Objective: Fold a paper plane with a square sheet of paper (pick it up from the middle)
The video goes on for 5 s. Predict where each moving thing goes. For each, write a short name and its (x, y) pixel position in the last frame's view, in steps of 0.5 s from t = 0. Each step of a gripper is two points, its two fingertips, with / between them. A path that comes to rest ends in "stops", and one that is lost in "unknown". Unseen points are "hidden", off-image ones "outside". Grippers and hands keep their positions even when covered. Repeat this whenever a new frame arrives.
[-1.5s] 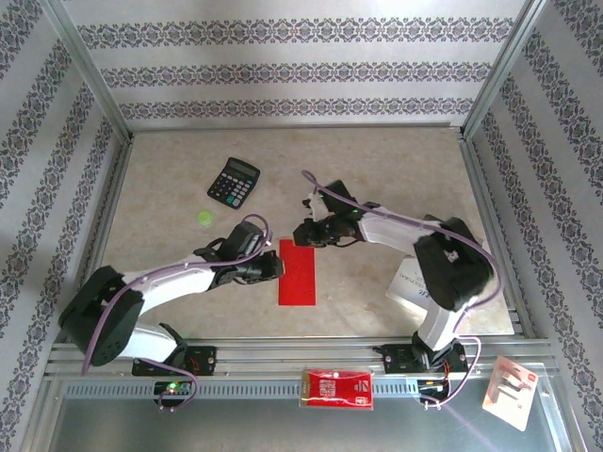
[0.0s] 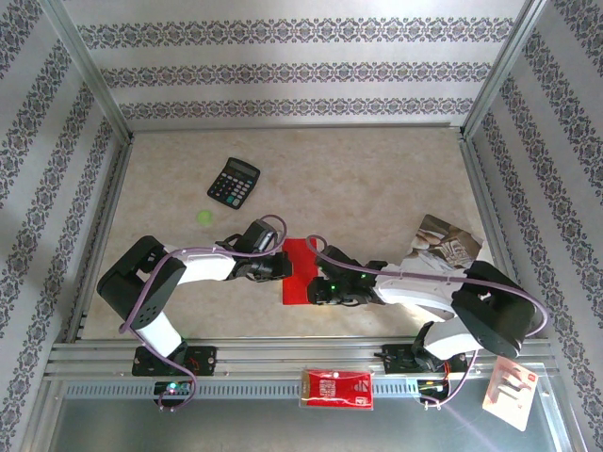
robot's right gripper: (311, 296)/(319, 296) (305, 293)/(313, 293) (301, 290)/(311, 290) (300, 290)/(313, 290) (303, 284)/(316, 285) (301, 279)/(314, 280) (305, 295)/(316, 295) (300, 292)/(311, 292) (298, 287)/(310, 287) stops

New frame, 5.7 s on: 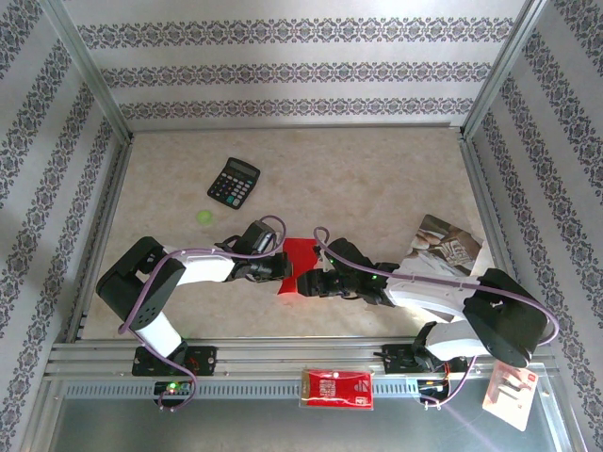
robot's left gripper: (290, 274)/(290, 274) (290, 274)/(290, 274) (290, 274)/(290, 274) (291, 274)/(291, 274) (290, 274)/(290, 274) (290, 274)/(290, 274) (290, 274)/(290, 274) (290, 274)/(290, 274) (279, 263)/(292, 265) (292, 287)/(308, 306) (303, 291)/(312, 304)
robot's right gripper: (298, 286)/(310, 285) (300, 286)/(313, 285) (302, 283)/(314, 282) (305, 296)/(317, 295) (298, 289)/(311, 288) (299, 278)/(311, 278) (303, 270)/(311, 271) (310, 268)/(310, 269) (313, 270)/(313, 271) stops

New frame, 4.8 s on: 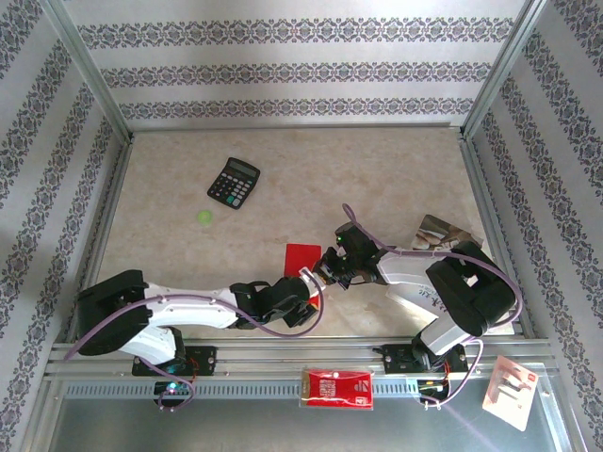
robot's left gripper: (299, 288)/(312, 306) (306, 295)/(309, 299) (309, 298)/(309, 298) (309, 303)/(309, 303) (305, 296)/(305, 296) (300, 292)/(300, 292) stops
robot's right gripper: (313, 274)/(313, 275) (313, 274)/(313, 274) (315, 269)/(321, 275) (312, 255)/(317, 259) (308, 264)/(312, 266) stops

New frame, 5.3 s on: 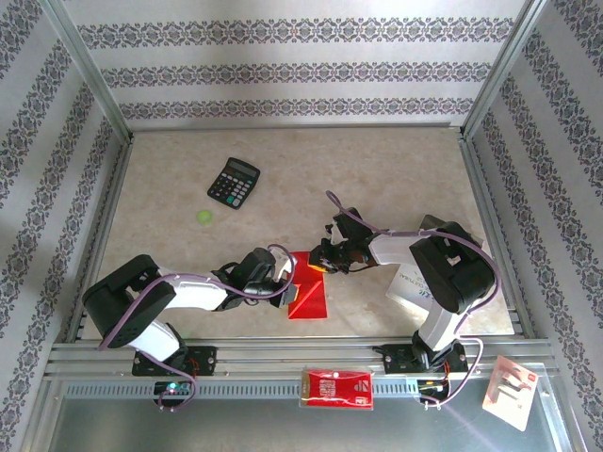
robot's right gripper: (309, 265)/(312, 266) (308, 264)/(312, 266) (308, 265)/(311, 267) (308, 265)/(311, 267) (308, 265)/(311, 267) (307, 264)/(311, 267) (310, 256)/(314, 258) (302, 305)/(302, 305) (290, 309)/(290, 309) stops

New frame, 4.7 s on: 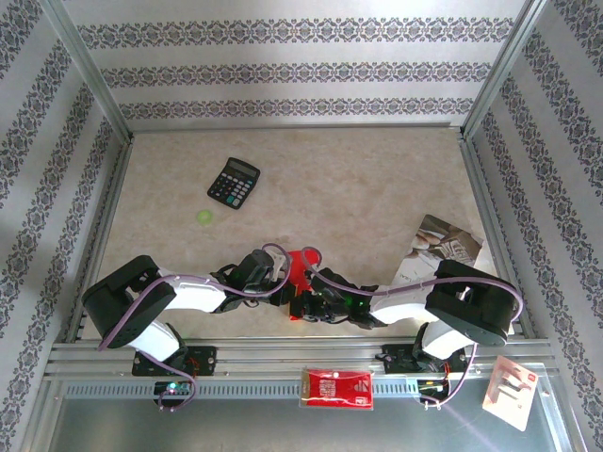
robot's right gripper: (289, 310)/(289, 310) (293, 312)/(293, 312) (293, 312)/(293, 312) (292, 314)/(292, 314) (291, 313)/(291, 313) (290, 315)/(290, 315) (289, 317)/(289, 317) (293, 300)/(293, 300) (295, 299)/(295, 299) (298, 301)/(298, 301) (299, 304)/(299, 305)

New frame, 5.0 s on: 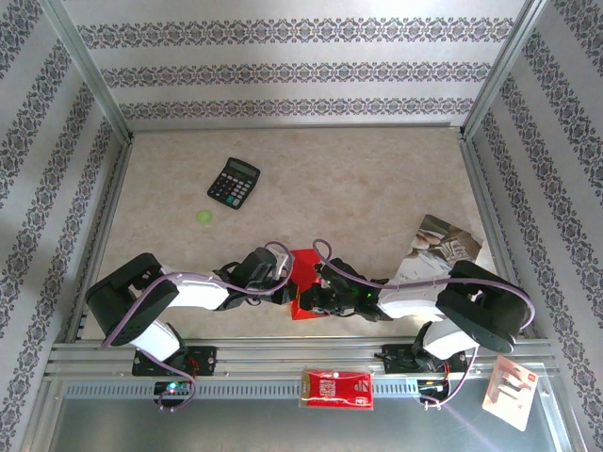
robot's left gripper: (297, 293)/(297, 293) (297, 292)/(297, 292) (297, 293)/(297, 293) (297, 293)/(297, 293) (297, 293)/(297, 293) (297, 293)/(297, 293) (297, 292)/(297, 292) (298, 292)/(298, 292) (298, 292)/(298, 292) (300, 288)/(300, 288) (282, 273)/(293, 276)
robot's right gripper: (299, 304)/(299, 305) (302, 305)/(302, 305) (304, 290)/(304, 290) (312, 289)/(312, 289) (307, 291)/(307, 291) (315, 283)/(315, 283) (322, 272)/(322, 272) (312, 287)/(312, 287) (311, 287)/(312, 287) (314, 282)/(314, 282) (310, 273)/(310, 273)

